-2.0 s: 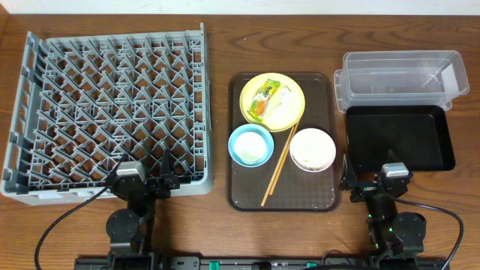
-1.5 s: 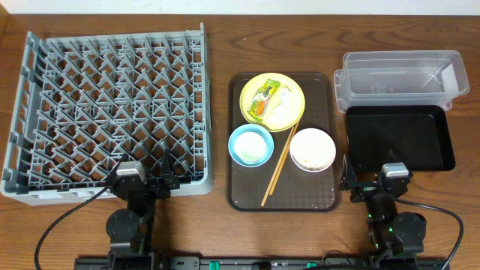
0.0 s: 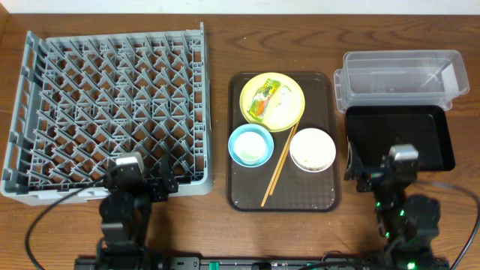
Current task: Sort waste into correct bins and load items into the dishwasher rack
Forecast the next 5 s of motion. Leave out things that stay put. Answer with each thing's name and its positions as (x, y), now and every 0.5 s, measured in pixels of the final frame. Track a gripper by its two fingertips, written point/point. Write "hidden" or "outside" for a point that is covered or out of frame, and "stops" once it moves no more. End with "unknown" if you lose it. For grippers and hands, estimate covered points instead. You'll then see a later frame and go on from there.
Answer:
crumpled white napkin: (281, 103) (281, 103) (281, 103) (294, 101) (326, 95) (358, 90) hidden hidden (379, 82) (379, 82) hidden
yellow-green snack wrapper: (263, 99) (263, 99) (263, 99) (263, 99) (263, 99) (263, 99) (263, 99) (263, 99) (263, 99) (262, 97) (346, 67)
left gripper: (117, 157)/(166, 154) (136, 152)/(167, 154) (155, 146)/(167, 154) (167, 143)/(168, 154) stops
right gripper: (349, 142)/(397, 138) (324, 124)/(354, 127) (298, 105)/(310, 116) (293, 93)/(296, 106) (321, 88)/(325, 98) (348, 83)/(353, 90) (351, 71)/(364, 88) (302, 67)/(304, 82) (258, 88)/(258, 103) (259, 96)/(261, 103) (340, 68)/(342, 74)

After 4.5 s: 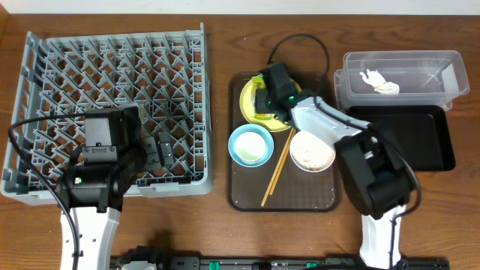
yellow-green snack wrapper: (262, 97) (346, 67) (379, 81) (378, 83) stops
pale pink bowl: (313, 149) (313, 149) (313, 149) (313, 149) (313, 150) (314, 154) (319, 151) (342, 143) (365, 134) (376, 126) (388, 126)
rice food scraps: (313, 152) (313, 152) (313, 152) (313, 152) (313, 152) hidden hidden hidden hidden (377, 147) (385, 149)
right gripper: (259, 96)/(261, 103) (340, 68)/(342, 74) (370, 73)/(383, 87) (324, 107)/(334, 119) (292, 142)/(301, 152) (292, 154)/(300, 160) (299, 154)/(305, 156) (330, 143)/(332, 142) (361, 132)/(360, 129) (380, 125)/(378, 121) (395, 126)/(395, 121)

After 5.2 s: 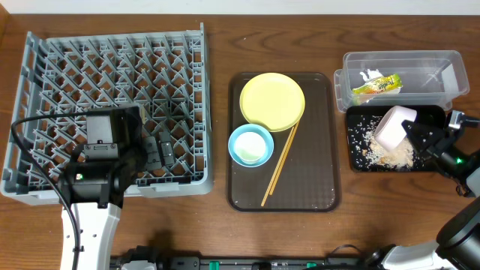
pale pink bowl: (395, 127) (397, 124) (398, 121) (360, 98) (322, 79) (301, 77) (290, 86) (281, 93) stops
white cup: (250, 146) (250, 146) (250, 146) (250, 146) (250, 146) (250, 146) (250, 146) (250, 146) (249, 146) (249, 146) (267, 113)
left gripper: (167, 143)/(169, 154) (167, 143)/(169, 154) (167, 143)/(169, 154) (167, 143)/(169, 154) (167, 143)/(169, 154) (167, 142)/(169, 153) (167, 141)/(169, 152) (168, 140)/(169, 151) (169, 137)/(170, 149) (170, 135)/(172, 147) (180, 133)/(181, 144)
right gripper: (402, 127)/(403, 121) (404, 123)/(405, 119) (406, 119)/(407, 114) (367, 100)/(366, 96) (325, 84)/(324, 79) (297, 84)/(297, 82) (278, 96)/(281, 97) (262, 107)/(268, 111) (261, 120)/(267, 124) (261, 132)/(265, 136) (280, 105)/(285, 109)

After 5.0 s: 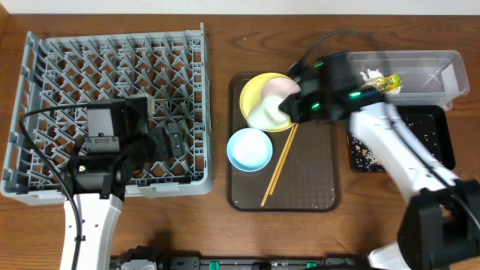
white cup: (268, 113) (264, 107) (260, 100) (257, 95) (254, 92) (252, 92) (253, 93) (256, 95) (258, 98) (241, 95) (184, 100)
left gripper: (177, 133)/(179, 146) (215, 119)/(217, 125) (252, 105)/(255, 104) (267, 103)/(270, 101) (267, 103)/(270, 101) (264, 100)/(268, 99) (258, 93)/(261, 90) (261, 92)/(264, 89) (264, 96)/(268, 93) (246, 96)/(249, 93) (188, 101)/(192, 97)
right gripper: (281, 106)/(285, 110) (277, 97)/(278, 98) (273, 89)/(272, 86) (270, 86)/(268, 83) (270, 86)/(267, 82) (269, 86)/(266, 82) (269, 86)/(267, 82) (270, 87)/(268, 83) (273, 86)/(270, 82) (279, 83)/(277, 78) (294, 90)/(291, 87)

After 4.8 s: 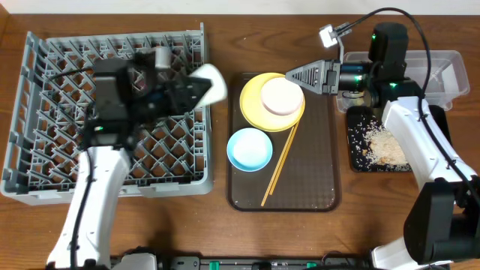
white cup: (205, 86) (140, 130) (135, 140) (137, 147) (141, 149) hidden (142, 148) stops
left gripper: (209, 87)/(211, 83) (149, 128)/(152, 124) (143, 137)/(147, 133) (144, 141)/(151, 139) (144, 139)/(155, 139) (174, 126)/(180, 137) (234, 134)/(241, 146) (270, 149)/(282, 157) (273, 153)/(285, 160) (264, 150)/(273, 156) (251, 139)/(258, 144)
right gripper: (288, 79)/(285, 75) (306, 112)/(304, 110) (328, 111)/(327, 116) (329, 110)/(332, 118) (319, 109)/(325, 119) (317, 108)/(324, 118) (324, 108)/(328, 119) (329, 109)/(331, 120) (340, 110)/(341, 121) (352, 110)/(353, 121) (356, 110)/(357, 121)

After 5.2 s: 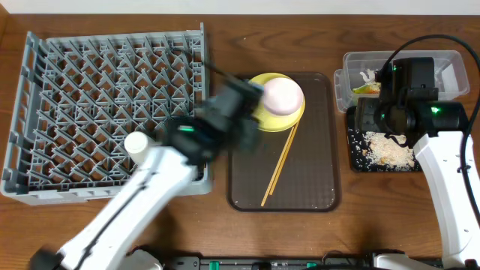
light blue bowl: hidden (144, 30) (152, 23) (151, 45) (146, 61) (141, 74) stops
left gripper: (246, 135)/(252, 140) (168, 48)/(173, 45) (152, 21)/(156, 15) (149, 39)/(152, 34) (143, 58)/(146, 54) (133, 69)/(138, 62) (166, 71)/(174, 63) (263, 92)/(273, 96) (289, 107)/(300, 115) (289, 110)/(300, 117) (287, 110)/(296, 116)
right gripper: (358, 110)/(359, 121) (358, 110)/(359, 121) (358, 110)/(359, 121) (358, 110)/(359, 121) (358, 110)/(359, 121) (357, 110)/(358, 121) (362, 111)/(362, 122) (378, 113)/(375, 125) (383, 114)/(380, 126) stops

